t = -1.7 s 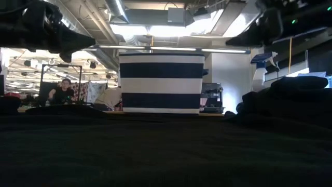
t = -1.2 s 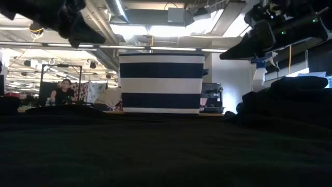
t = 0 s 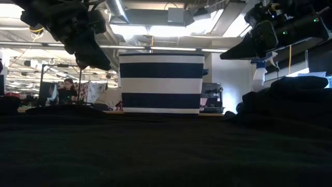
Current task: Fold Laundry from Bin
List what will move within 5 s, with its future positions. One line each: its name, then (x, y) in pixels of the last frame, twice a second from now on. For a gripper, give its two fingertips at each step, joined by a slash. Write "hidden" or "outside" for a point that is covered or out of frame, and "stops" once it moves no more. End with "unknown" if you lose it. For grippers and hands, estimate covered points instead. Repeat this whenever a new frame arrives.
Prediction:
robot's left gripper: (109, 68)/(108, 63) (109, 68)/(107, 63) (88, 83)/(84, 79) (80, 113)/(75, 116) (80, 111)/(75, 115) (86, 102)/(80, 106) (80, 118)/(73, 123) (88, 109)/(83, 114) (94, 101)/(90, 107) (127, 78)/(124, 82) (133, 77)/(130, 81)
robot's right gripper: (218, 53)/(218, 53) (218, 53)/(218, 53) (219, 51)/(219, 51) (219, 51)/(219, 51) (219, 52)/(219, 52) (219, 52)/(219, 52) (219, 52)/(219, 52) (219, 52)/(219, 52) (219, 51)/(219, 51) (220, 53)/(220, 53) (237, 65)/(236, 65)

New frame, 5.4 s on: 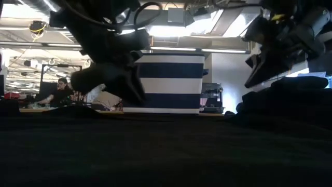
robot's left gripper: (145, 99)/(142, 104) (144, 103)/(140, 108) (142, 104)/(139, 109) (139, 106)/(135, 111) (130, 115)/(126, 120) (129, 113)/(126, 118) (124, 120)/(124, 120) (123, 117)/(123, 117) (120, 115)/(120, 115) (125, 114)/(124, 114) (121, 109)/(119, 112)
robot's right gripper: (245, 82)/(244, 82) (244, 111)/(240, 108) (240, 106)/(235, 101) (240, 111)/(237, 107) (239, 112)/(237, 110) (239, 111)/(238, 111) (238, 104)/(238, 104) (242, 99)/(242, 99) (237, 104)/(237, 104) (243, 116)/(243, 116) (243, 116)/(243, 115)

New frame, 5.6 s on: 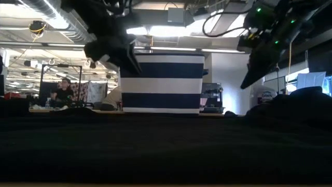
black garment: (172, 143) (172, 143) (172, 143) (172, 143) (172, 143) (172, 143) (174, 142) (179, 140) (178, 140) (176, 141) (174, 142)
robot's left gripper: (140, 71)/(138, 73) (147, 60)/(145, 61) (152, 56)/(150, 56) (153, 56)/(151, 57) (153, 55)/(151, 56) (153, 55)/(151, 56) (160, 45)/(159, 45) (175, 43)/(174, 43) (192, 58)/(192, 59) (190, 62)/(189, 63) (180, 75)/(179, 77)
robot's right gripper: (241, 82)/(240, 83) (280, 70)/(278, 73) (309, 75)/(308, 78) (317, 67)/(316, 70) (307, 68)/(308, 74) (305, 81)/(310, 87) (298, 81)/(299, 82) (277, 57)/(277, 57) (277, 55)/(277, 56) (304, 66)/(306, 71) (316, 72)/(319, 76)

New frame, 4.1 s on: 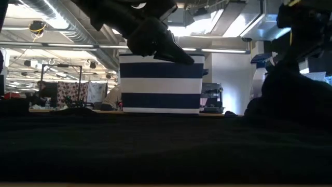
robot's left gripper: (191, 59)/(191, 60) (189, 63)/(189, 64) (178, 77)/(177, 79) (178, 76)/(177, 78) (177, 73)/(175, 75) (174, 69)/(171, 70) (173, 61)/(171, 62) (179, 53)/(177, 53) (182, 50)/(180, 51) (183, 50)/(181, 51) (187, 43)/(185, 44)
robot's right gripper: (281, 59)/(281, 60) (309, 67)/(311, 73) (316, 71)/(319, 75) (301, 42)/(305, 52) (304, 66)/(310, 75) (314, 49)/(320, 62) (320, 56)/(326, 71) (312, 68)/(321, 79) (328, 83)/outside (321, 82)/outside (319, 83)/(330, 87)

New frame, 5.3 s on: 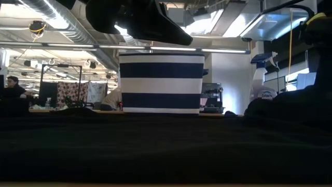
black garment: (174, 143) (174, 143) (175, 142) (179, 140) (181, 138) (184, 136) stops
robot's left gripper: (189, 38)/(188, 39) (189, 37)/(188, 37) (190, 38)/(189, 38) (196, 46)/(197, 45) (231, 54)/(233, 58) (246, 48)/(245, 58) (250, 43)/(247, 57) (252, 49)/(248, 64) (250, 50)/(244, 70) (247, 56)/(238, 79) (253, 62)/(242, 85)
robot's right gripper: (314, 82)/(324, 86) (313, 84)/(323, 87) (302, 80)/(302, 80) (279, 57)/(279, 57) (278, 56)/(278, 56) (271, 44)/(271, 44) (268, 39)/(268, 39) (265, 42)/(265, 42) (260, 48)/(260, 48) (259, 47)/(259, 47) (257, 44)/(257, 44)

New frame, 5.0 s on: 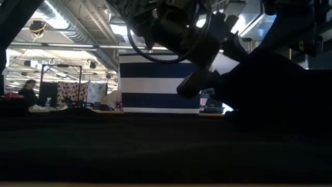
robot's left gripper: (253, 62)/(242, 85) (249, 62)/(239, 84) (244, 72)/(231, 93) (247, 86)/(235, 107) (252, 88)/(237, 112) (247, 92)/(235, 113) (237, 104)/(237, 105) (234, 98)/(234, 98) (234, 98)/(234, 98) stops
robot's right gripper: (257, 44)/(257, 44) (258, 44)/(258, 44) (258, 44)/(258, 44) (258, 43)/(258, 43) (258, 43)/(258, 43) (258, 42)/(258, 42) (274, 41)/(275, 43) (293, 49)/(294, 68) (308, 86)/(310, 99) (312, 103)/(317, 125) outside

